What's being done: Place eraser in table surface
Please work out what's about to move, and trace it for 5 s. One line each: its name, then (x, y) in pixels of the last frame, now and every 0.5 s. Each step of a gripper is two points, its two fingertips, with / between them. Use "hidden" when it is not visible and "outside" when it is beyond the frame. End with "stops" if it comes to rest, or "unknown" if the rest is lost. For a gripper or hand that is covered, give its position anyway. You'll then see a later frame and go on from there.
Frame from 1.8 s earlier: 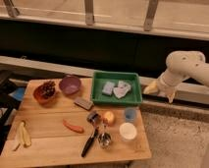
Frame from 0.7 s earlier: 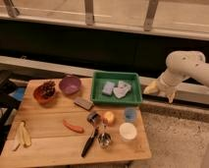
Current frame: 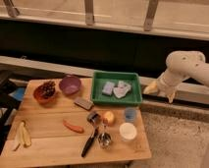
robot's right gripper: (148, 92)/(172, 100) (144, 89)/(167, 96) (122, 86)/(145, 87) (114, 86)/(137, 86) (107, 89)/(130, 86) (86, 92)/(108, 86) (85, 94)/(106, 86) (70, 100)/(90, 91) (66, 102)/(84, 92) (66, 102)/(84, 92) (69, 100)/(87, 91)

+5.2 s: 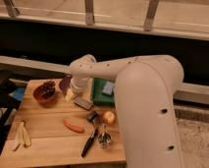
grey rectangular eraser: (83, 104) (83, 104) (83, 104) (83, 104) (83, 104) (83, 104) (83, 104) (84, 104) (82, 104) (80, 98) (80, 93)
robot's right gripper: (70, 100)/(88, 91) (73, 99)/(89, 91) (73, 98)/(89, 91) (73, 99)/(87, 93) (71, 102)/(86, 94) (71, 104)/(86, 96) (73, 106)/(87, 99) (79, 104)/(84, 101) (80, 102)/(81, 101) (79, 94)/(80, 93) (78, 87)/(79, 86)

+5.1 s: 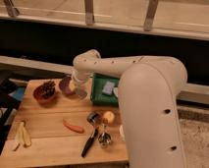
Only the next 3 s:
grey rectangular eraser: (80, 92) (77, 92) (75, 99) (73, 108) (72, 110) stops
robot's right gripper: (78, 86)/(79, 86) (75, 87)/(76, 86) (73, 93)/(74, 93) (70, 105)/(74, 103) (64, 109)/(77, 102) (63, 108)/(78, 101) (63, 107)/(78, 101)

